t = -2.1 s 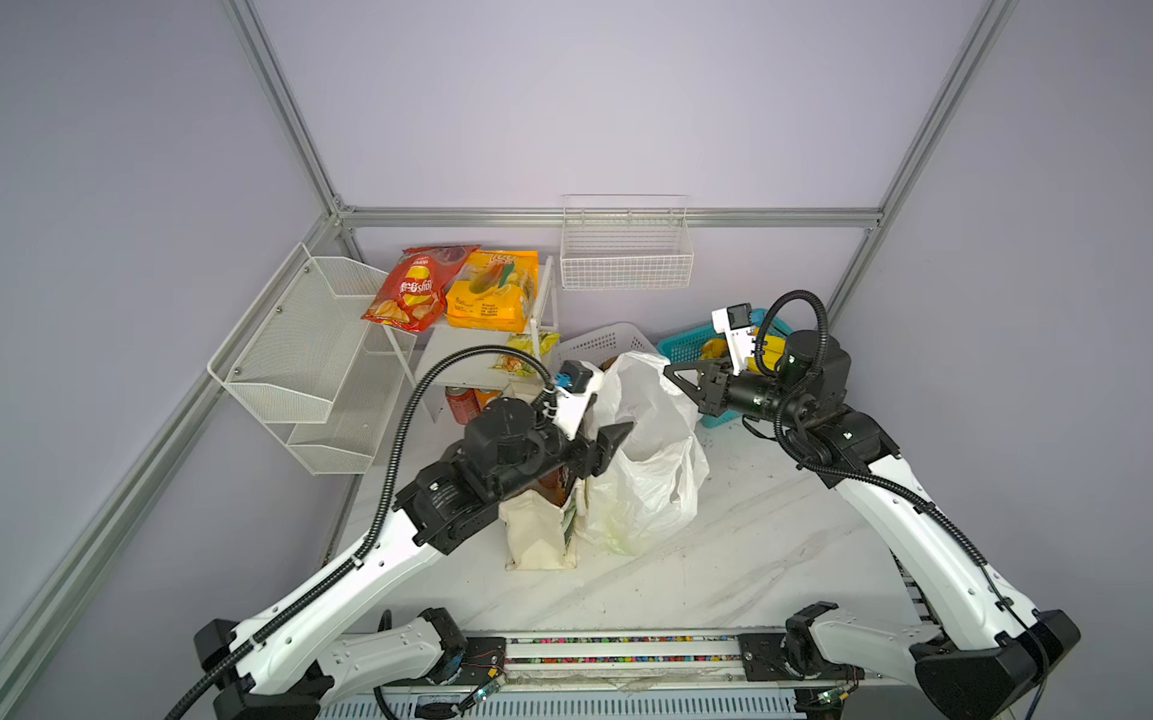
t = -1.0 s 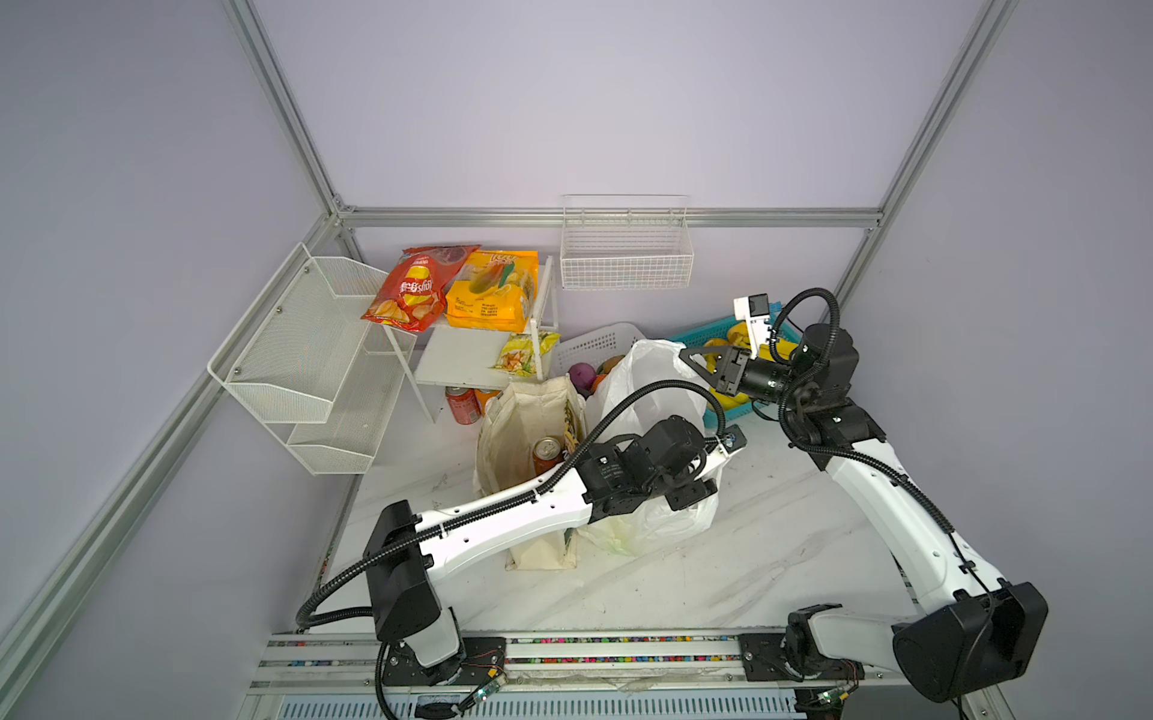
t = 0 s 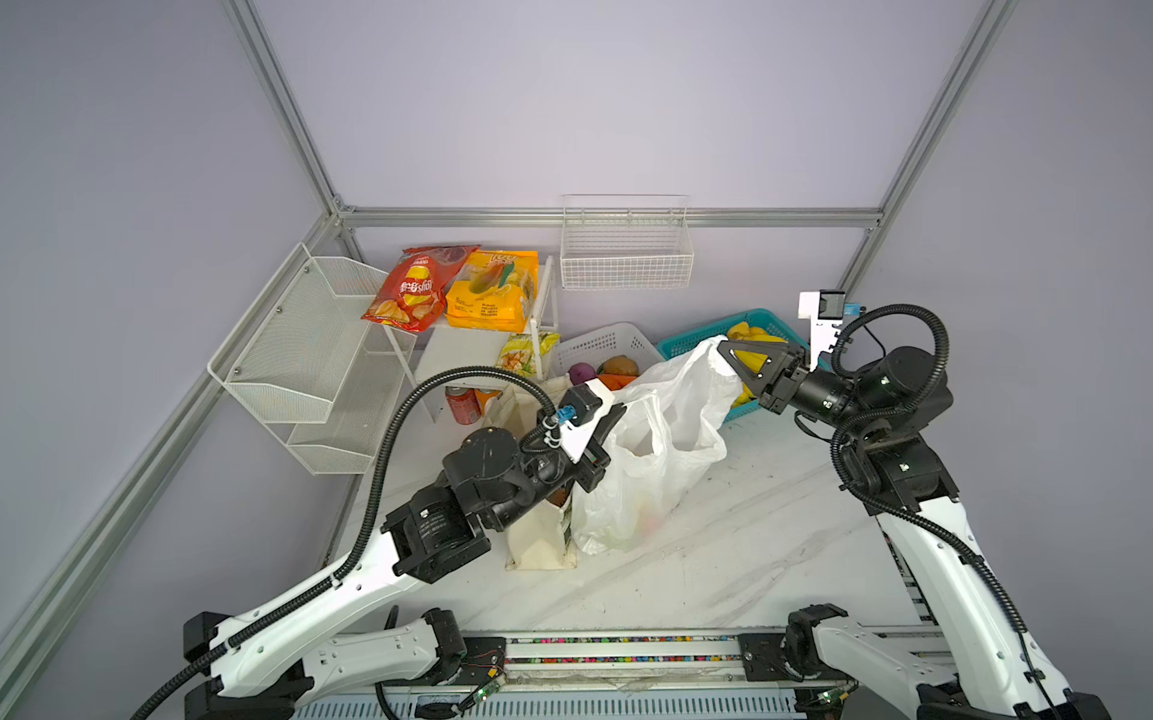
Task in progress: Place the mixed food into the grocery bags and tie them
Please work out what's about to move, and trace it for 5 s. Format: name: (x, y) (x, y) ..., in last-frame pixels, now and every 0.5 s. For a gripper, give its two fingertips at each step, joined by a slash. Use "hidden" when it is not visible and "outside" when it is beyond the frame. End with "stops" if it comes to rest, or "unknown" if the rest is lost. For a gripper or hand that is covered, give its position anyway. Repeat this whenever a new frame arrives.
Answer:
white plastic grocery bag: (649, 446) (669, 443) (690, 439) (686, 457) (681, 457) (680, 457) (685, 453) (691, 445) stops
robot's left gripper: (626, 408)/(627, 409) (624, 379)/(625, 380) (613, 367)/(614, 367) (608, 367)/(609, 368) (597, 375)/(621, 386) (630, 365)/(670, 397) (644, 382)/(660, 397) (641, 355)/(643, 355) stops
robot's right gripper: (721, 344)/(721, 343) (781, 338)/(782, 338) (779, 371)/(779, 371) (770, 382)/(771, 382) (753, 379)/(753, 379) (750, 377)/(751, 377) (749, 376)/(750, 376) (796, 355)/(797, 355) (800, 360)/(801, 360) (763, 324)/(811, 327) (734, 318)/(782, 309)

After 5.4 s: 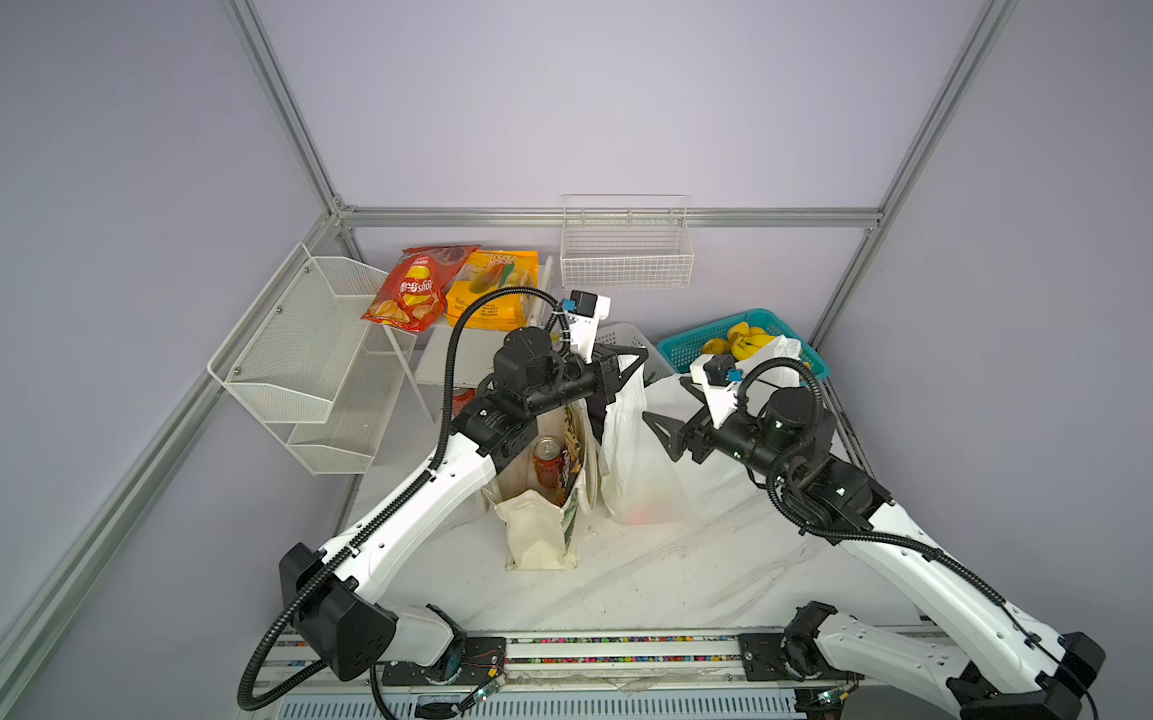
white plastic grocery bag: (694, 441) (692, 442) (688, 446) (677, 463) stops
robot's left gripper: (646, 352)/(647, 353) (645, 354)/(646, 355) (646, 358)/(647, 358) (639, 357)/(646, 360) (642, 378)/(644, 380) (647, 383)/(648, 383) (644, 382)/(645, 382) (631, 375)/(632, 375) (617, 369)/(618, 369) stops
robot's right gripper: (644, 415)/(679, 382) (624, 414)/(659, 373) (605, 431)/(627, 401) (637, 431)/(641, 427) (629, 441)/(646, 423) (605, 421)/(636, 403) (624, 433)/(653, 424) (600, 444)/(639, 423) (641, 415)/(686, 381) (725, 421)/(781, 403) (706, 422)/(745, 413)

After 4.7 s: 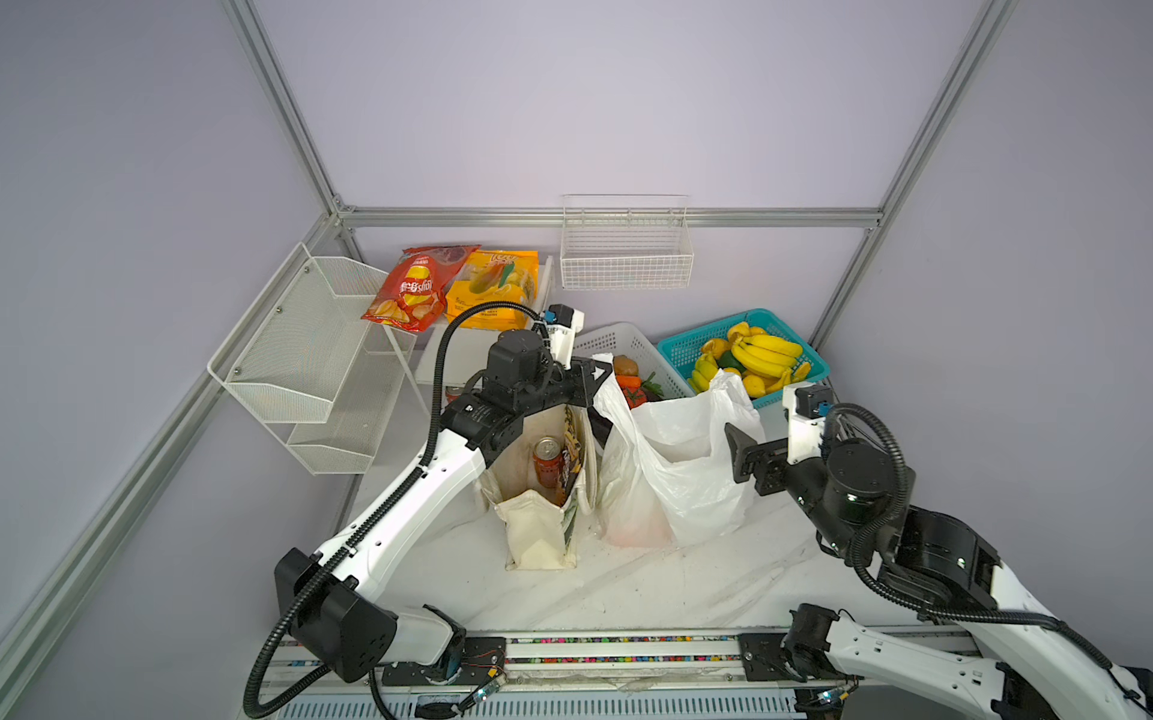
robot's left gripper: (610, 368)/(611, 368) (607, 367)/(611, 367) (564, 318)/(608, 341) (700, 355)/(716, 388) (732, 344)/(738, 375) (744, 370)/(744, 372) (740, 365)/(741, 366) stops
robot's right gripper: (724, 426)/(780, 412) (725, 407)/(741, 404) (719, 398)/(723, 397) (717, 401)/(720, 400) (717, 400)/(719, 399) (717, 400)/(724, 396) (729, 400)/(779, 386) (705, 394)/(750, 377) (706, 374)/(750, 364) (720, 410)/(757, 409) (704, 389)/(747, 381)

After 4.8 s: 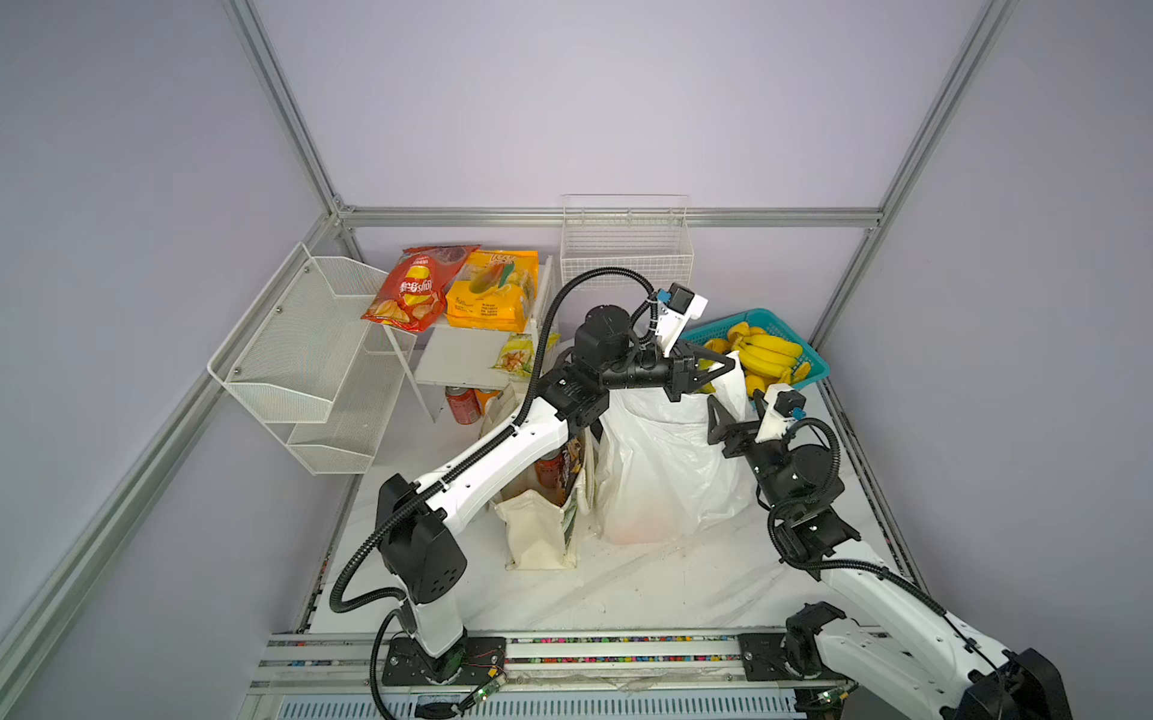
robot's left gripper: (734, 363)/(734, 364) (733, 365)/(733, 365) (717, 369)/(718, 370) (713, 364)/(714, 364) (710, 364)/(711, 364) (694, 353)/(695, 353) (688, 360)/(689, 361) (687, 368)/(687, 368) (687, 366)/(687, 366) (681, 354)/(700, 368) (655, 337)/(677, 379)
robot's right gripper: (711, 397)/(754, 392) (702, 380)/(739, 380) (711, 408)/(737, 410) (687, 401)/(729, 394) (693, 400)/(723, 398) (677, 409)/(720, 392) (688, 401)/(724, 376) (676, 414)/(693, 380) (685, 405)/(688, 391) (693, 385)/(694, 384) (699, 382)/(699, 382)

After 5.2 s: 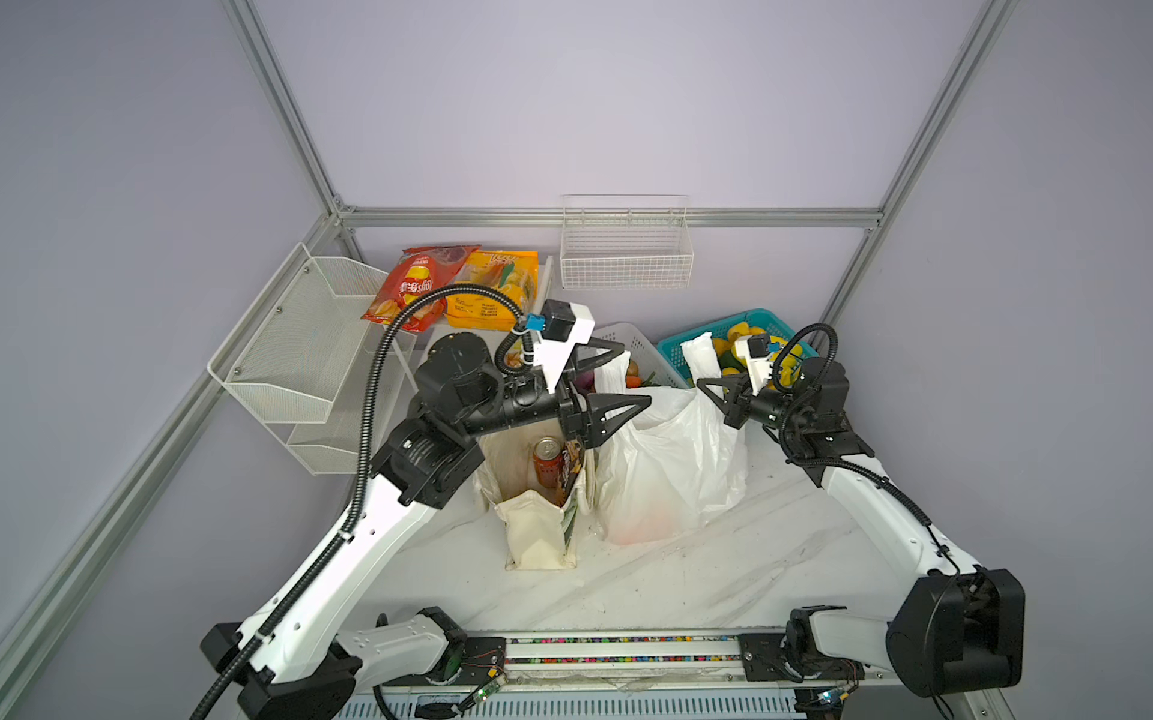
robot's left gripper: (623, 348)/(648, 397) (561, 379)/(591, 410) (588, 366)/(614, 395) (614, 373)/(624, 388) (638, 406)/(638, 407) (667, 406)/(667, 408) (666, 404)/(667, 406) (668, 405)/(668, 407) (675, 412)/(675, 413) (669, 389)/(672, 416) (672, 343)/(685, 376)
robot's right gripper: (699, 382)/(700, 381) (700, 381)/(701, 381) (703, 379)/(704, 378) (703, 379)/(704, 379) (697, 384)/(698, 384) (680, 398)/(681, 396) (674, 409)/(679, 399) (673, 409)/(679, 393) (673, 408)/(678, 395) (676, 400)/(677, 399) (676, 409)/(677, 407)

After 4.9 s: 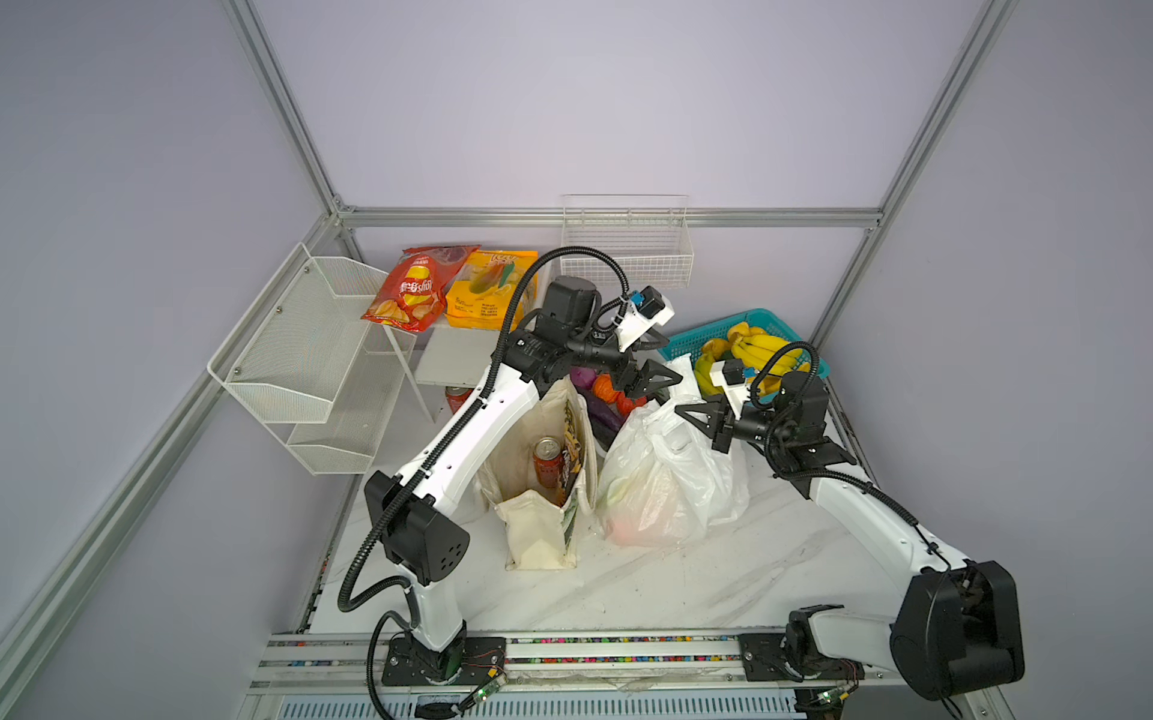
robot's left gripper: (669, 343)/(681, 377) (688, 367)/(698, 385) (695, 365)/(695, 366) (690, 363)/(690, 363) (672, 383)/(673, 385) (673, 405)/(674, 407) (673, 408)/(676, 414) (673, 405)/(674, 406) (668, 405)/(668, 406) stops

